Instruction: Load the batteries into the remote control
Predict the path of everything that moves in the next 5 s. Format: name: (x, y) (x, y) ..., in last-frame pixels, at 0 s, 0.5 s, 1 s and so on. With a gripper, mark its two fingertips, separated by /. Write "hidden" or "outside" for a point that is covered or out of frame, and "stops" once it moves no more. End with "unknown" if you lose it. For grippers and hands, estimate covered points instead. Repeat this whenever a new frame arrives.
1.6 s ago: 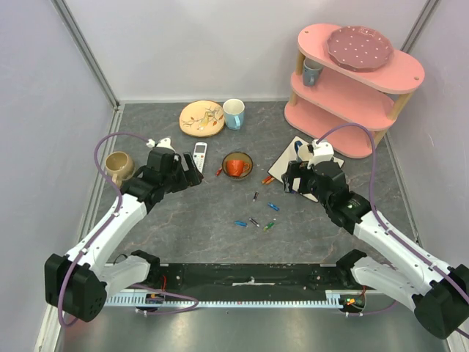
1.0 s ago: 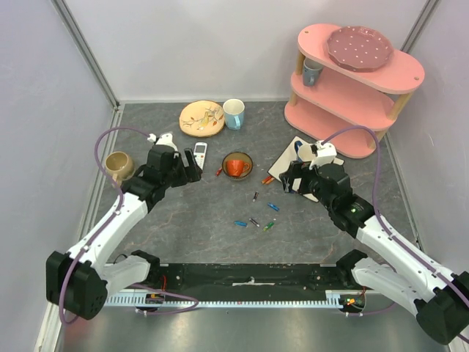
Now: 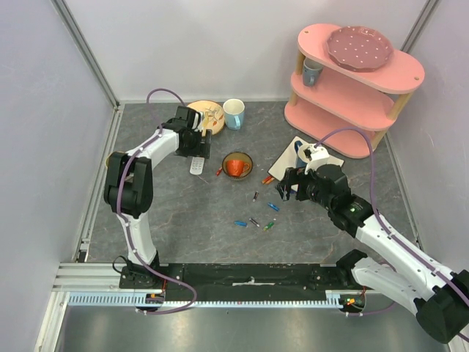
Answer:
white remote control: (199, 160) (197, 159) (196, 154) (194, 133) (213, 157) (224, 174) (226, 175) (226, 175) (230, 177) (238, 178) (247, 179)
white battery cover: hidden hidden hidden hidden hidden hidden hidden hidden hidden (242, 190) (252, 189)
robot's left gripper: (188, 156)/(208, 158) (189, 157)/(206, 159) (193, 159)/(201, 160) (191, 135)/(202, 135) (218, 165)/(222, 166) (225, 171)/(225, 174) (230, 173)/(228, 177) (231, 174)/(229, 178) (231, 175)/(229, 180) (217, 161)/(224, 164) (229, 176)/(244, 176)
robot's right gripper: (276, 185)/(297, 180) (276, 186)/(297, 181) (276, 187)/(297, 182) (271, 183)/(291, 179) (255, 185)/(266, 177) (235, 208)/(244, 195) (227, 200)/(236, 187) (223, 198)/(230, 186) (223, 199)/(227, 192) (237, 193)/(245, 185) (249, 199)/(259, 191)

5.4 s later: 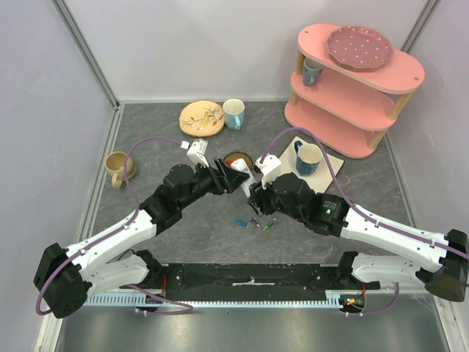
white remote control: (247, 180) (247, 180) (248, 180) (242, 182) (225, 185) (215, 191) (210, 193) (218, 188) (223, 193) stops
white battery cover: (251, 190) (251, 190) (251, 190) (247, 193) (234, 196) (224, 201) (219, 203) (226, 199) (228, 203) hidden hidden
robot's left gripper: (235, 175)/(248, 175) (244, 172)/(253, 172) (250, 171)/(253, 171) (244, 175)/(248, 176) (224, 177)/(227, 178) (217, 181)/(220, 182) (206, 184)/(210, 184) (217, 179)/(221, 179) (224, 185)/(228, 186) (226, 187)/(230, 188) (228, 188)/(231, 188)
robot's right gripper: (248, 199)/(258, 191) (248, 199)/(258, 191) (248, 199)/(259, 191) (248, 200)/(267, 186) (258, 198)/(277, 187) (251, 207)/(266, 200) (246, 210)/(258, 205) (233, 211)/(251, 198) (226, 208)/(243, 191) (226, 215)/(238, 200) (229, 212)/(236, 203)

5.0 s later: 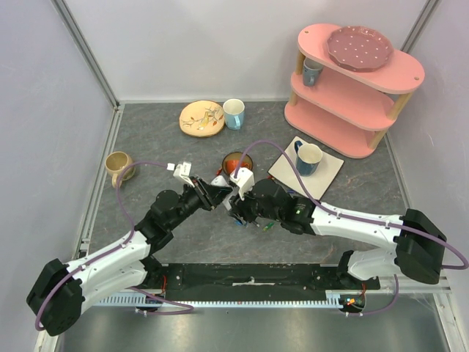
robot's left gripper: (228, 188)/(231, 188) (233, 190)/(238, 190) (233, 188)/(236, 188) (221, 180)/(225, 180) (224, 179)/(228, 179) (225, 184)/(229, 184) (225, 184)/(229, 184) (225, 187)/(229, 186) stops
robot's right gripper: (229, 212)/(237, 203) (234, 213)/(241, 203) (234, 217)/(246, 199) (240, 207)/(255, 198) (250, 192)/(256, 191) (241, 197)/(248, 197) (238, 200)/(243, 200) (237, 201)/(241, 201) (237, 204)/(242, 204) stops

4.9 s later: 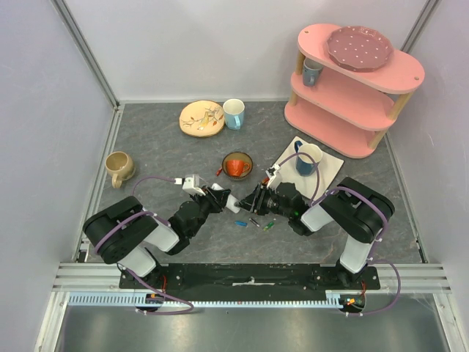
white battery cover: (234, 205) (234, 205) (234, 204) (235, 204) (235, 205) (236, 205) (236, 206) (235, 207) (236, 210) (250, 222) (250, 222)
robot's right gripper: (236, 204)/(240, 205) (237, 204)/(240, 205) (238, 204)/(240, 205) (238, 204)/(240, 204) (239, 204)/(241, 205) (240, 205)/(242, 205) (240, 205)/(242, 205) (241, 205)/(243, 205) (241, 205)/(243, 206) (241, 202)/(244, 202) (245, 200)/(253, 198)

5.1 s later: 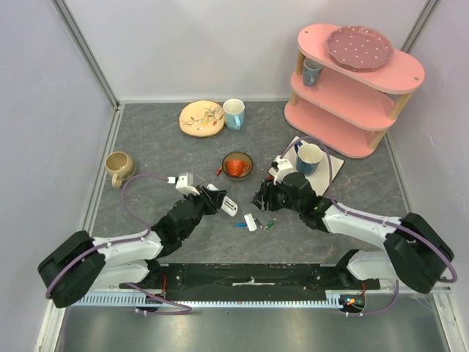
white remote control: (222, 200) (223, 207) (224, 215) (225, 217) (226, 219) (225, 221) stops
robot's left gripper: (221, 191)/(225, 190) (223, 196)/(226, 196) (226, 206)/(228, 206) (232, 208)/(232, 208) (229, 209)/(229, 210) (228, 211)/(229, 211) stops
robot's right gripper: (251, 200)/(262, 197) (268, 203)/(283, 198) (275, 200)/(293, 195) (279, 203)/(298, 199) (274, 202)/(295, 200) (270, 202)/(285, 197) (269, 204)/(278, 200) (270, 204)/(276, 201) (270, 204)/(274, 203) (267, 206)/(274, 203) (273, 208)/(278, 205)

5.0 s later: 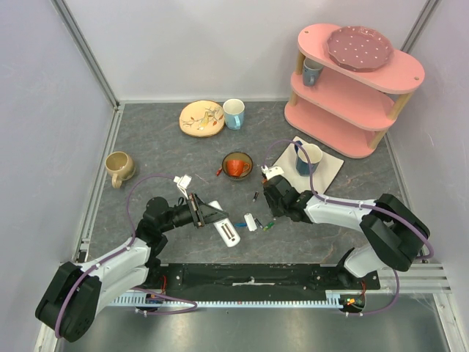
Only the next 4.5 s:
white remote control: (224, 224) (224, 224) (224, 224) (224, 222) (226, 217) (229, 211) stops
blue battery: hidden hidden hidden hidden hidden (261, 212) (250, 215) (240, 216) (235, 217) (234, 218)
robot's left gripper: (227, 214)/(228, 214) (227, 214)/(228, 214) (227, 215)/(228, 214) (227, 214)/(228, 214) (226, 207)/(228, 206) (230, 201)/(231, 201) (231, 199)/(232, 199) (231, 200)/(232, 199) (232, 201)/(233, 201) (233, 204)/(234, 203)
robot's right gripper: (273, 208)/(278, 205) (272, 208)/(275, 206) (269, 208)/(271, 207) (270, 208)/(270, 208) (271, 210)/(271, 210) (264, 215)/(264, 215) (253, 220)/(253, 220) (242, 219)/(242, 219) (239, 220)/(239, 220) (238, 220)/(238, 220)

